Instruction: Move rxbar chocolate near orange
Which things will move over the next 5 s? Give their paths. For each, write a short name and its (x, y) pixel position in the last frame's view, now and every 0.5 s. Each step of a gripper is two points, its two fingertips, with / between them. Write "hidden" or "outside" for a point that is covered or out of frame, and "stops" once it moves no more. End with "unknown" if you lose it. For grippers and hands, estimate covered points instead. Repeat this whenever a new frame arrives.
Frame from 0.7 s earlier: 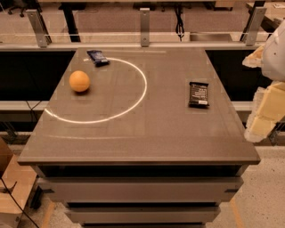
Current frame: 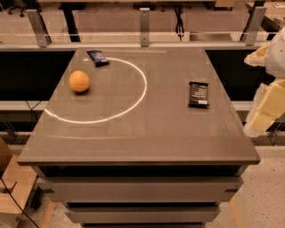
robot gripper: (248, 133)/(246, 61) (244, 124)/(244, 57) (240, 115)/(243, 54) (218, 108)/(224, 56) (204, 104)/(216, 60) (198, 103)/(213, 64) (195, 104)/(211, 70) (194, 109)/(211, 76) (191, 111)/(210, 81) (191, 107)/(206, 82) (191, 102)/(202, 84)

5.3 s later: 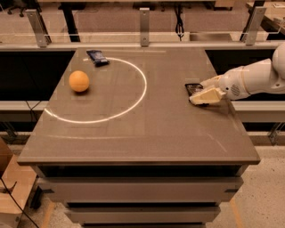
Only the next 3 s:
black chocolate rxbar: (197, 94) (187, 78) (174, 61) (145, 57) (127, 64) (114, 77) (113, 100)
robot gripper: (191, 100)/(200, 85) (187, 78)/(188, 71) (175, 58)/(174, 54) (146, 53)/(145, 48) (128, 60)/(127, 55) (112, 70)/(112, 63) (102, 84)/(106, 69)

